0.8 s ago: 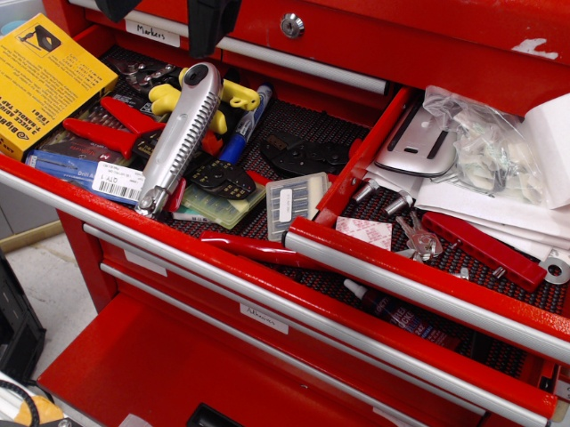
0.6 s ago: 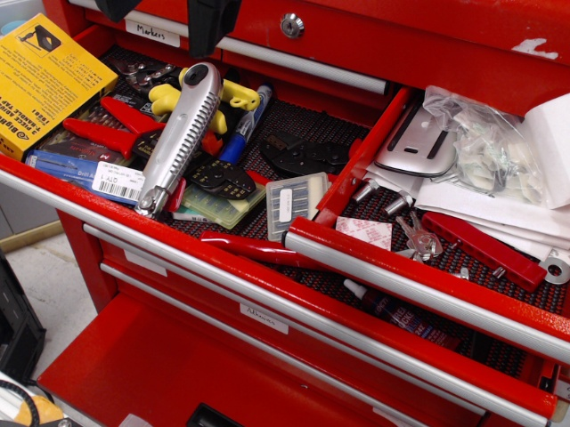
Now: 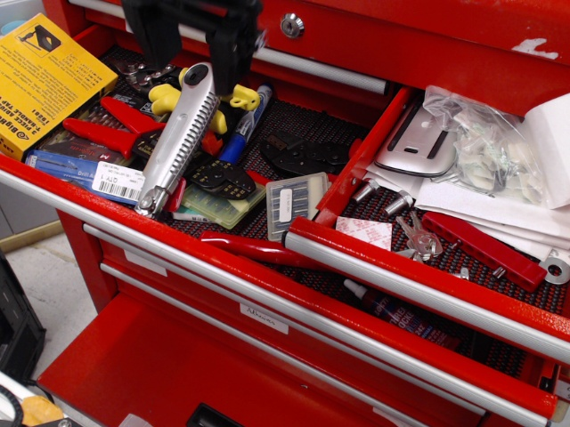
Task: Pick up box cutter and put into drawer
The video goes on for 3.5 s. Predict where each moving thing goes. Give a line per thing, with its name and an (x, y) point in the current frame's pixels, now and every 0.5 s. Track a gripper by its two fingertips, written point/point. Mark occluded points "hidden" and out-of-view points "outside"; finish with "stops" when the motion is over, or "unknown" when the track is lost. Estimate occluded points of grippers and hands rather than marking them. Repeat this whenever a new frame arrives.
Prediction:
silver box cutter: (182, 138) (182, 138) (182, 138) (182, 138) (189, 127) (240, 94) (422, 45) (506, 94)
black gripper: (162, 68)/(224, 94) (152, 85)/(213, 108) (147, 109)/(205, 126) (153, 133)/(204, 149) (164, 133)/(213, 151) (212, 105)/(269, 119) (381, 79)/(463, 66) (464, 128)/(540, 105)

